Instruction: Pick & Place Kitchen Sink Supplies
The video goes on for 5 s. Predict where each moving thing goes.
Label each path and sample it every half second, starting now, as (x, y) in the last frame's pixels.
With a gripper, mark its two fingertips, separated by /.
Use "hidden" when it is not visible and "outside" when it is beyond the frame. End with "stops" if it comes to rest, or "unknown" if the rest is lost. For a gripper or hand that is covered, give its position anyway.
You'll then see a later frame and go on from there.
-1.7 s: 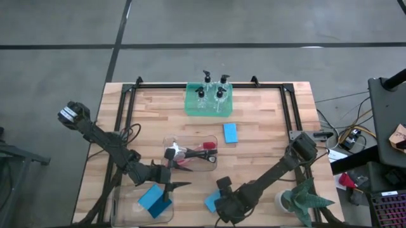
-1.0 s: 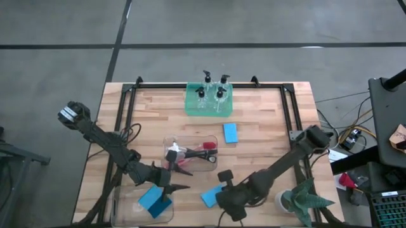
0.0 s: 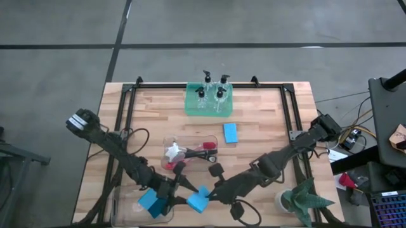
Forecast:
blue sponge: (199, 199) (197, 197) (185, 196) (166, 195) (151, 195) (152, 202) (153, 212) stops
robot's left gripper: (197, 192)/(193, 204) (197, 194)/(195, 202) (194, 197)/(194, 198) (163, 206)/(163, 206) (148, 200)/(148, 201) (151, 199)/(151, 205) (166, 203)/(162, 212) (178, 184)/(175, 194) stops
robot's right gripper: (207, 199)/(207, 198) (204, 196)/(204, 196) (207, 195)/(206, 192) (212, 194)/(210, 186) (216, 190)/(214, 185) (220, 184)/(219, 181) (230, 169)/(231, 166) (234, 149)/(238, 145) (234, 131)/(240, 128) (233, 132)/(238, 129) (231, 132)/(234, 130)

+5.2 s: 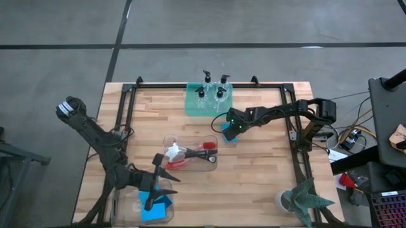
blue sponge: (230, 132) (228, 127) (226, 116) (211, 134) (194, 147) (192, 149) (192, 153) (190, 155) (188, 158) (160, 190) (151, 197)
robot's left gripper: (179, 181)/(177, 192) (180, 178)/(178, 188) (180, 161)/(182, 171) (183, 153)/(185, 161) (184, 151)/(186, 160) (184, 150)/(186, 159) (185, 152)/(187, 160) (187, 154)/(189, 161) (188, 158)/(188, 159) (163, 193)/(163, 193) (145, 201)/(145, 204)
robot's right gripper: (232, 131)/(233, 131) (232, 125)/(232, 125) (231, 113)/(231, 113) (216, 131)/(216, 131) (197, 143)/(197, 143) (198, 145)/(198, 145) (199, 148)/(199, 148) (195, 149)/(195, 149) (196, 156)/(196, 156) (202, 160)/(204, 155) (202, 158)/(204, 152)

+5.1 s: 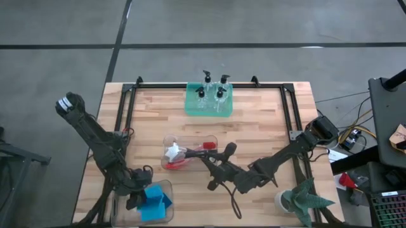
blue sponge: (150, 197) (150, 210) stops
robot's left gripper: (146, 200)/(145, 204) (155, 190)/(154, 198) (175, 172)/(175, 172) (171, 139)/(171, 139) (158, 135)/(158, 135) stops
robot's right gripper: (202, 158)/(204, 152) (200, 158)/(201, 154) (194, 147)/(194, 147) (200, 136)/(200, 136) (226, 132)/(226, 132) (244, 130)/(244, 130) (254, 133)/(254, 133) (258, 139)/(258, 139) stops

